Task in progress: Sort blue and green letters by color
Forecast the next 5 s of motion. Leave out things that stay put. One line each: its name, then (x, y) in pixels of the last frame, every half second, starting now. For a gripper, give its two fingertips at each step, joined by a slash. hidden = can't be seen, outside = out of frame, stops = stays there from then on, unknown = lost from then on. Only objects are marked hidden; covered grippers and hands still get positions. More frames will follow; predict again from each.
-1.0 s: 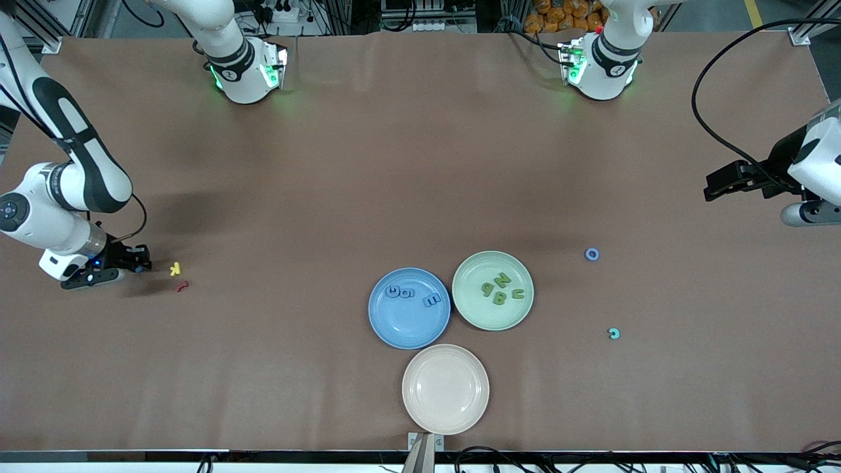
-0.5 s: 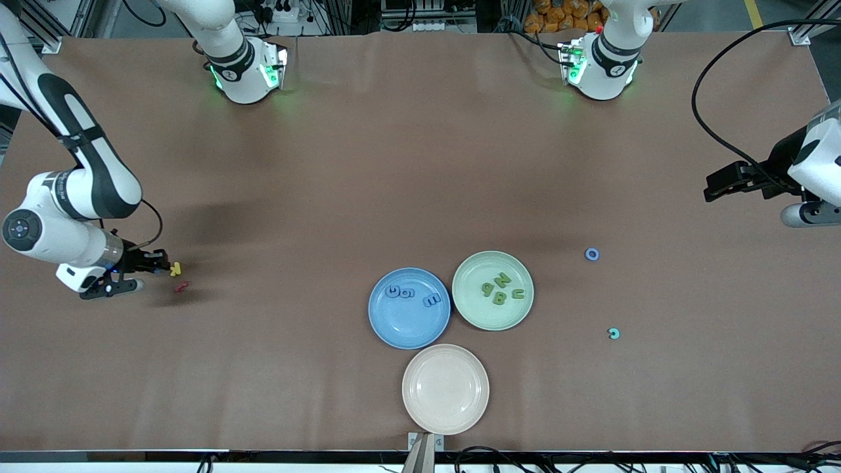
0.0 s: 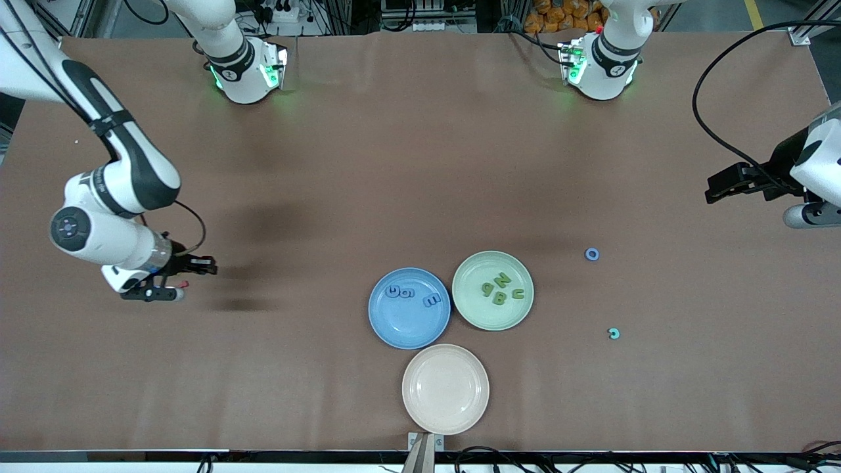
blue letter X: (213, 269) (302, 268) (364, 279) (397, 299) (396, 315) stops
robot's right gripper: (202, 270)/(214, 270) (293, 261)/(305, 265) (355, 275)/(366, 282) (381, 290)/(397, 302) (363, 285)/(390, 306) (316, 277)/(350, 294) (263, 273)/(300, 286) (253, 265)/(291, 273) (219, 255)/(260, 260) (197, 224)/(238, 227) (147, 209)/(191, 207)

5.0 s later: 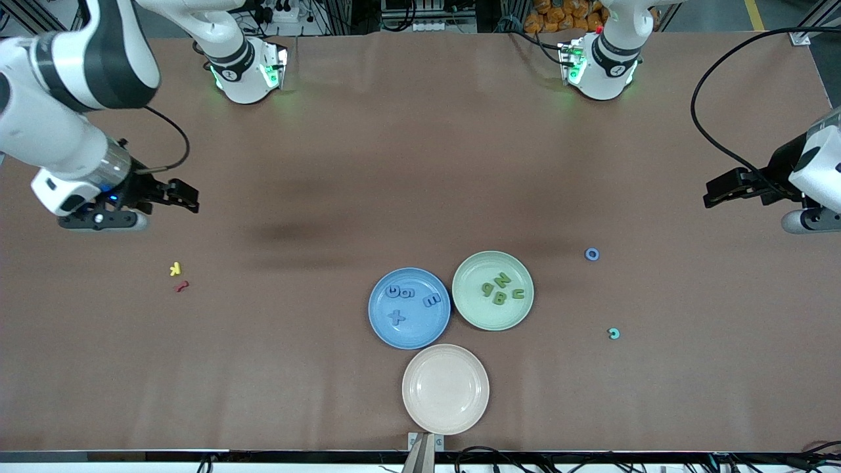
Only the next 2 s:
robot's right gripper: (152, 210)/(195, 208) (91, 195)/(141, 194) (73, 180)/(125, 178) stops

